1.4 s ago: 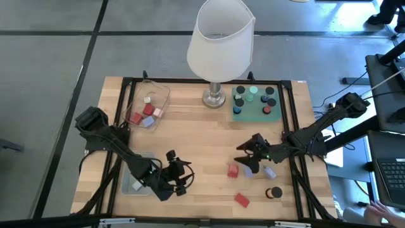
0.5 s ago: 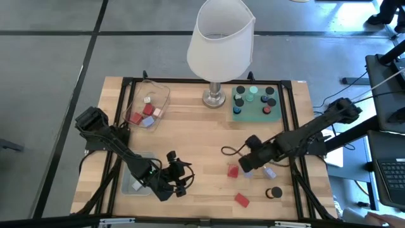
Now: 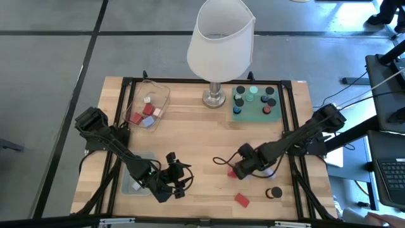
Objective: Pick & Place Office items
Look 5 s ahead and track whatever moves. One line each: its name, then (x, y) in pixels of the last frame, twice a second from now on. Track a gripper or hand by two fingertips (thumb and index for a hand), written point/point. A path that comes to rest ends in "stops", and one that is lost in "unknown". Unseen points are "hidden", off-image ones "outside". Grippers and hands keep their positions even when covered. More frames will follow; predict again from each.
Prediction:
small lavender block: (248, 171) hidden hidden hidden hidden hidden hidden hidden (196, 150) stops
robot's left gripper: (191, 166)/(194, 176) (191, 166)/(194, 176) (191, 167)/(194, 177) (191, 166)/(194, 176) (189, 170)/(191, 180) (188, 171)/(190, 182) stops
robot's right gripper: (241, 169)/(252, 162) (244, 174)/(254, 167) (248, 173)/(251, 169) (234, 155)/(237, 150) (211, 142)/(213, 138) (199, 147)/(201, 142) (196, 151)/(198, 146) (193, 153)/(196, 146) (214, 154)/(214, 143) (229, 183)/(227, 172) (234, 190)/(227, 183)

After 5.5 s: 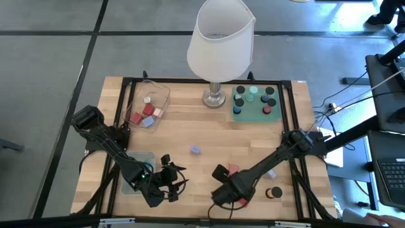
short red block: (233, 170) (233, 170) (233, 166) (233, 164) (233, 163) (233, 162) hidden hidden hidden (184, 126) (183, 128)
robot's left gripper: (186, 169)/(189, 179) (185, 162)/(188, 171) (186, 157)/(190, 166) (188, 155)/(192, 164) (188, 154)/(192, 163) (188, 154)/(192, 163) (188, 155)/(192, 164) (188, 157)/(192, 166) (187, 159)/(191, 168) stops
robot's right gripper: (236, 184)/(226, 177) (240, 180)/(229, 172) (243, 164)/(231, 159) (240, 170)/(228, 164) (240, 164)/(227, 162) (239, 161)/(227, 161) (237, 161)/(231, 156) (216, 148)/(216, 139) (188, 131)/(191, 124) (182, 132)/(186, 125) (181, 133)/(184, 127)

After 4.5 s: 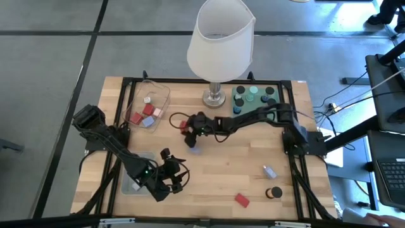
long red block: (242, 200) (242, 200) (242, 200) (242, 200) (242, 200) (242, 200) (242, 200) hidden (218, 193) (205, 185) (196, 181)
robot's right gripper: (182, 132)/(186, 125) (181, 133)/(184, 127) (178, 133)/(184, 123) (200, 138)/(203, 126) (223, 177)/(224, 163) (234, 202)/(238, 189) (234, 204)/(241, 193) (240, 201)/(242, 192) (233, 197)/(235, 191) (195, 189)/(196, 182) (193, 184)/(193, 176)

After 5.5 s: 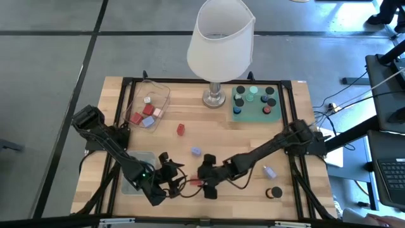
long red block: (197, 181) (197, 181) (197, 181) (196, 181) (191, 181) (167, 179) (144, 181) (142, 181) (142, 181) hidden hidden
human hand: (379, 216)/(367, 213) (379, 216)/(367, 213) (379, 216)/(367, 213) (378, 211)/(369, 209) (375, 203)/(369, 204) (373, 205)/(366, 206) (371, 208)/(363, 205) (371, 207)/(364, 204) stops
robot's left gripper: (185, 165)/(188, 175) (194, 177)/(195, 189) (198, 174)/(199, 187) (197, 177)/(198, 187) (198, 178)/(199, 184) (165, 177)/(167, 183) (141, 178)/(146, 183) (137, 179)/(143, 185) (137, 176)/(142, 180) (148, 175)/(152, 178) (150, 176)/(153, 180)
robot's right gripper: (197, 186)/(198, 172) (218, 179)/(218, 165) (223, 182)/(224, 168) (223, 181)/(224, 167) (227, 181)/(229, 167) (242, 180)/(245, 167) (244, 181)/(247, 168) (245, 182)/(249, 169) (264, 169)/(271, 158) (264, 168)/(272, 155) (265, 174)/(273, 162)

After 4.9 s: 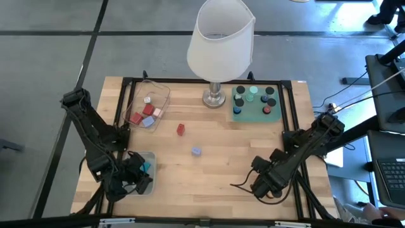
robot's left gripper: (150, 176)/(153, 180) (150, 176)/(153, 180) (151, 175)/(154, 179) (157, 166)/(160, 171) (164, 157)/(167, 163) (165, 158)/(167, 164) (165, 164)/(167, 169) (167, 161)/(169, 166) (167, 161)/(170, 166) (167, 161)/(170, 166) (168, 157)/(171, 163)
robot's right gripper: (265, 174)/(272, 161) (264, 179)/(271, 167) (264, 178)/(268, 171) (255, 173)/(257, 168) (213, 149)/(215, 144) (193, 136)/(195, 130) (193, 134)/(196, 129) (194, 136)/(197, 132) (194, 136)/(196, 132) (193, 136)/(197, 131) (192, 135)/(196, 127)

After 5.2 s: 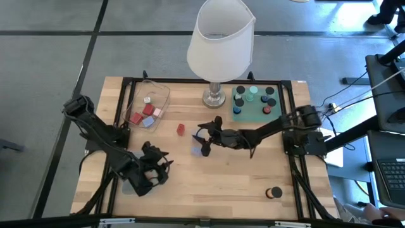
short red block: (181, 130) (181, 130) (181, 130) (181, 130) (181, 130) hidden (160, 111) hidden hidden hidden hidden
robot's left gripper: (169, 154)/(173, 161) (175, 139)/(183, 144) (177, 137)/(185, 142) (177, 133)/(185, 137) (178, 128)/(185, 132) (180, 130)/(184, 132) (171, 117)/(175, 120) (149, 106)/(154, 107) (146, 110)/(151, 111) stops
robot's right gripper: (193, 135)/(198, 126) (204, 147)/(207, 135) (207, 154)/(209, 142) (207, 154)/(209, 142) (207, 154)/(209, 142) (207, 154)/(210, 142) (210, 149)/(213, 138) (211, 150)/(214, 140) (212, 163)/(212, 153) stops

